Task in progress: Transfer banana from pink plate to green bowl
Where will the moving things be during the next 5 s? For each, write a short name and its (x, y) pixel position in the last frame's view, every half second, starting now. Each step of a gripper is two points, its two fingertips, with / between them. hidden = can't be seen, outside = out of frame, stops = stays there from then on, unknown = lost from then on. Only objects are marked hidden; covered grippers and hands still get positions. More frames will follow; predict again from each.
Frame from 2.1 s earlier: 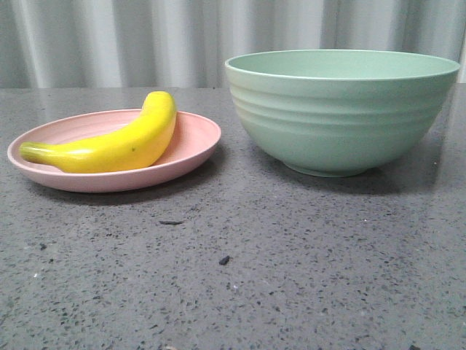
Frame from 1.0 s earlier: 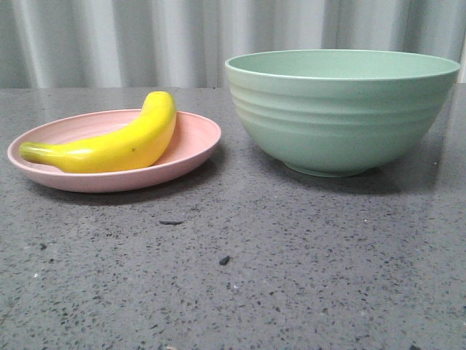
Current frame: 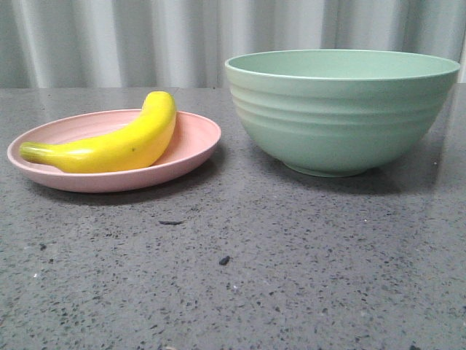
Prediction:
left gripper: outside outside outside outside outside outside outside outside (127, 139)/(102, 121) (136, 158)/(115, 137) (141, 154)/(122, 132)

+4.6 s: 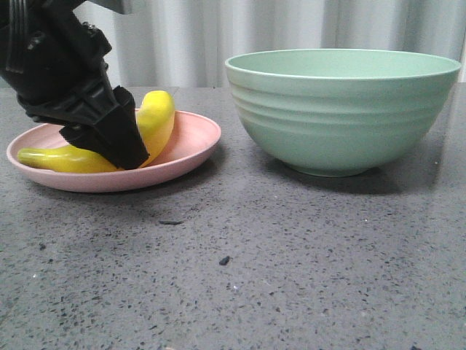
yellow banana: (112, 144) (115, 131) (118, 119) (140, 74) (203, 21) (274, 25) (291, 18) (308, 10) (338, 39) (360, 82) (361, 92)
left gripper: (138, 163)/(119, 141) (142, 152)/(123, 130) (147, 141)/(128, 118) (175, 98)/(154, 76) (250, 47)/(223, 23) (325, 55)/(293, 26) outside outside outside outside outside

